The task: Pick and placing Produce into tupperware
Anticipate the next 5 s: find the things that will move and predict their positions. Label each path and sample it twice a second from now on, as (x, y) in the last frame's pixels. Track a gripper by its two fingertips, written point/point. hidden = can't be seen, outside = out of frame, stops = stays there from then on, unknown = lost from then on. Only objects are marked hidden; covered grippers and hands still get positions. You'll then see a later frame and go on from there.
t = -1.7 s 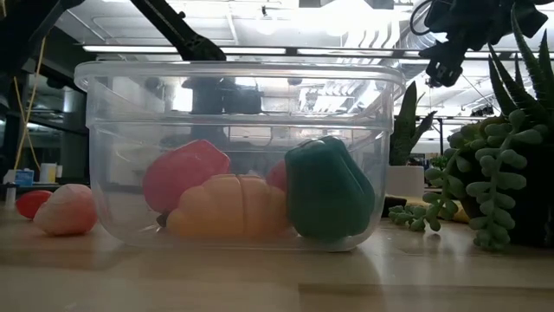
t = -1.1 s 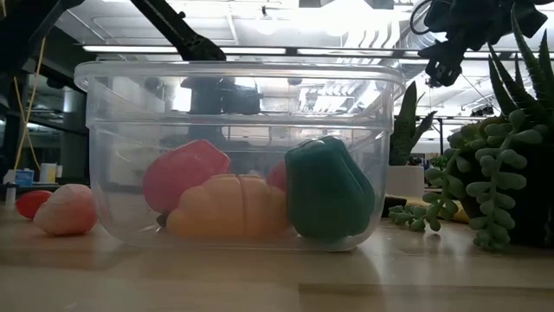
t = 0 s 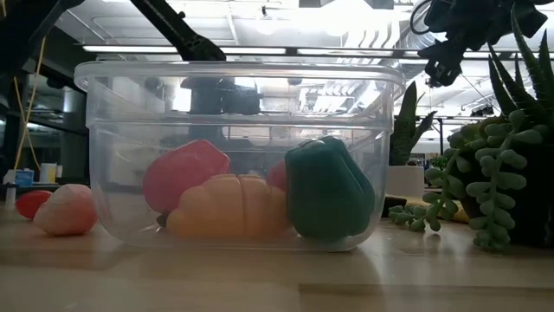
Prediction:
small red fruit: hidden hidden hidden hidden (274, 30) hidden hidden (260, 54) (267, 90) (280, 150) (293, 211)
orange toy croissant: (229, 209) (229, 209) (229, 209) (229, 209) (229, 209) (229, 209) (229, 209) (229, 209) (225, 209) (218, 210) (210, 211)
robot's left gripper: (193, 185)/(203, 185) (194, 183)/(204, 182) (230, 157)/(238, 153) (287, 75)/(292, 67) (279, 44)/(281, 35) outside outside (247, 25)/(271, 12) (259, 65)/(285, 53) (257, 72)/(286, 59) (263, 49)/(302, 30)
robot's right gripper: (429, 32)/(419, 54) (426, 31)/(417, 52) (425, 32)/(416, 53) (422, 35)/(415, 56) (422, 35)/(415, 57) (423, 34)/(415, 55) (428, 28)/(418, 50) (430, 25)/(419, 47) (431, 22)/(421, 46) stops

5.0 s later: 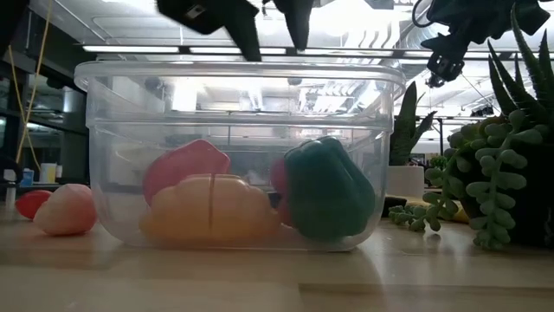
robot's left gripper: (263, 49)/(302, 30) (273, 47)/(290, 39) (257, 86)/(268, 81) (236, 110)/(243, 106) (228, 154)/(234, 151) (234, 168)/(240, 166) (239, 172)/(245, 170) (235, 173)/(241, 171) (232, 177)/(238, 175) stops
robot's right gripper: (433, 21)/(422, 44) (430, 19)/(419, 42) (426, 21)/(416, 44) (406, 31)/(402, 51) (399, 39)/(397, 58) (391, 47)/(391, 65) stops

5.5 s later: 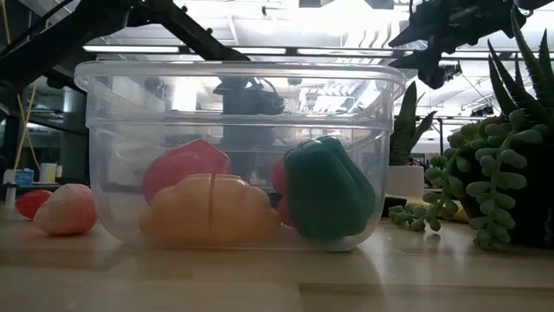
robot's left gripper: (233, 178)/(238, 176) (236, 178)/(241, 176) (235, 178)/(240, 176) (235, 178)/(240, 176) (237, 178)/(243, 176) (234, 183)/(240, 182) (229, 189)/(234, 187) (229, 189)/(234, 188) (227, 187)/(230, 186) (245, 150)/(248, 148) (251, 123)/(253, 120)

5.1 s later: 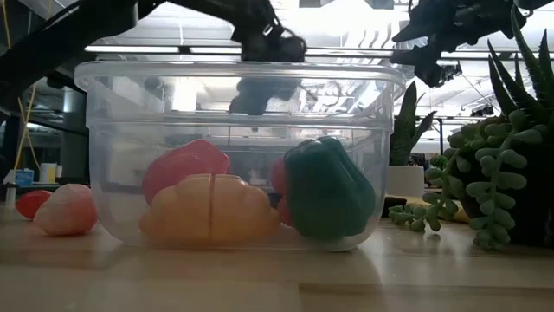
dark red round fruit: hidden hidden (244, 54) (242, 33) (249, 95) hidden hidden hidden hidden hidden hidden
robot's left gripper: (252, 119)/(255, 116) (263, 90)/(266, 83) (244, 51)/(248, 40) (243, 22)/(247, 6) (248, 97)/(255, 89) (233, 88)/(247, 67) (235, 17)/outside (174, 11)/(182, 1) (49, 53)/(54, 38) outside outside
robot's right gripper: (391, 42)/(389, 60) (405, 19)/(398, 41) outside/(414, 17) outside/(409, 24) (409, 5)/(401, 29) (411, 0)/(404, 24) (410, 3)/(403, 26) outside/(405, 22) (394, 24)/(392, 45) (387, 40)/(389, 58) (389, 42)/(392, 60)

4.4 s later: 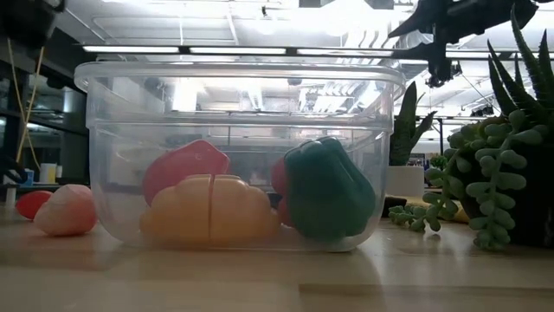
robot's left gripper: outside outside/(1, 92) outside (12, 117)/(20, 97) outside outside outside (38, 186)/(40, 187) (46, 180)/(49, 180) (46, 194)/(49, 193) (57, 185)/(62, 182)

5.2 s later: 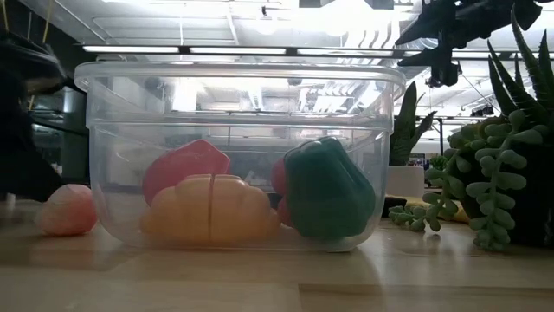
red oval tomato: hidden hidden hidden hidden hidden (73, 125) (90, 58) hidden hidden hidden (347, 164)
robot's left gripper: (66, 186)/(74, 183) (77, 196)/(84, 196) (76, 197)/(83, 197) (76, 198)/(79, 198) (70, 184)/(73, 182) (93, 120)/(96, 111) (117, 39)/(117, 19) outside outside outside outside

